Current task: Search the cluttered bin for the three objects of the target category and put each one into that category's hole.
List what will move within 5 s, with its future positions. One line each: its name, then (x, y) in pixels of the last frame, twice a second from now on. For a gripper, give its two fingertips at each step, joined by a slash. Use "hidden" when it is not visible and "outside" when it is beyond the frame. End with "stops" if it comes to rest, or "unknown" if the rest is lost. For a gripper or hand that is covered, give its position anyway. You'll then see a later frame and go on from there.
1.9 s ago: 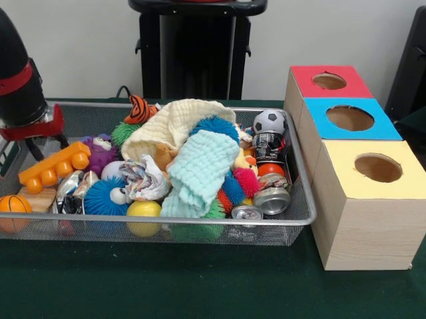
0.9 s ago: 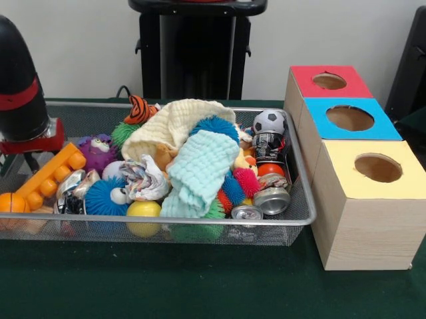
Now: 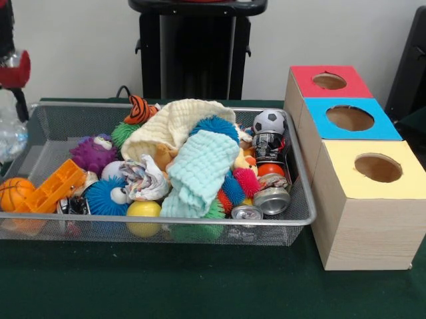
crushed clear plastic bottle: (4, 136) hidden (1, 101) (2, 91) (8, 79) (25, 66) (50, 47) (90, 32) (129, 30) (156, 30) (173, 37)
small orange basketball: (17, 195) (43, 167) (51, 140) stops
robot gripper: (0, 120)/(25, 122) (0, 94)/(0, 99) (0, 81)/(4, 87) (0, 72)/(17, 79) (0, 61)/(31, 68) (17, 49)/(52, 55) (43, 30)/(77, 35) (81, 16)/(114, 20) (118, 14)/(150, 18) (144, 14)/(176, 18) (162, 21)/(193, 25)

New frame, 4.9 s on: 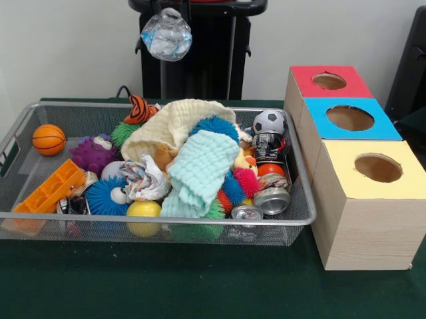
crushed clear plastic bottle: (167, 35) (195, 45) (221, 46) (243, 47) (265, 49) (287, 50) (303, 57) (310, 68) (316, 75) (323, 79) (328, 84)
robot gripper: (156, 19)/(187, 24) (185, 27)/(215, 31) (213, 28)/(242, 33) (235, 29)/(263, 34) (255, 32)/(283, 36) (277, 33)/(304, 37) (294, 40)/(321, 44) (302, 52)/(328, 56) (309, 60)/(334, 65) (315, 65)/(340, 70) (320, 72)/(345, 78)

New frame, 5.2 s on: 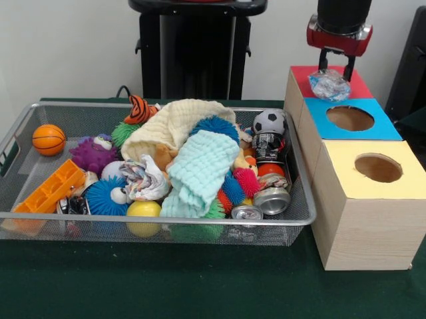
crushed clear plastic bottle: (329, 86) (329, 110) (316, 132) (312, 136) (339, 125) (353, 120) (324, 118) (279, 108) (281, 91) (289, 85) (292, 86)
robot gripper: (322, 75)/(346, 82) (325, 96)/(351, 104) (313, 118)/(340, 126) (310, 121)/(335, 130) (334, 114)/(355, 125) (345, 109)/(365, 121) (319, 106)/(337, 117) (282, 93)/(298, 106) (284, 78)/(298, 88) (291, 72)/(306, 81) (295, 73)/(309, 82)

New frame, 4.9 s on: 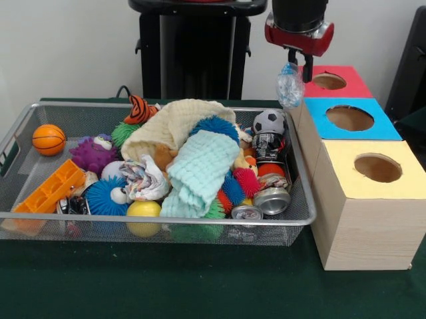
crushed clear plastic bottle: (290, 86) (300, 86) (314, 83) (329, 84) (342, 81) (341, 72) (327, 85) (320, 92) stops
robot gripper: (293, 73)/(307, 82) (302, 73)/(318, 82) (314, 69)/(331, 78) (328, 68)/(345, 78) (339, 65)/(356, 74) (339, 57)/(356, 65) (328, 56)/(355, 64) (322, 57)/(353, 64) (315, 56)/(347, 63) (304, 44)/(335, 51) (284, 44)/(315, 52)

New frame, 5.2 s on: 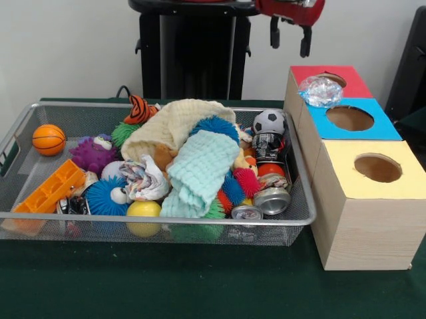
robot gripper: (275, 49)/(304, 57) (259, 56)/(287, 65) (242, 72)/(269, 82) (239, 90)/(265, 101) (247, 81)/(273, 91) (257, 61)/(283, 69) (259, 58)/(286, 66) (260, 61)/(286, 70) (265, 62)/(291, 71) (270, 64)/(296, 72) (270, 65)/(296, 73)

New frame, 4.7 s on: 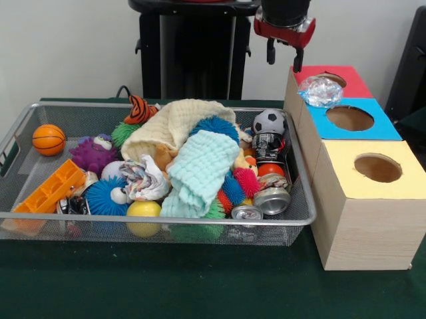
robot gripper: (271, 64)/(297, 72) (269, 65)/(295, 74) (270, 66)/(296, 74) (277, 67)/(303, 76) (284, 70)/(310, 80) (286, 72)/(312, 82) (288, 73)/(314, 82) (294, 78)/(321, 86) stops

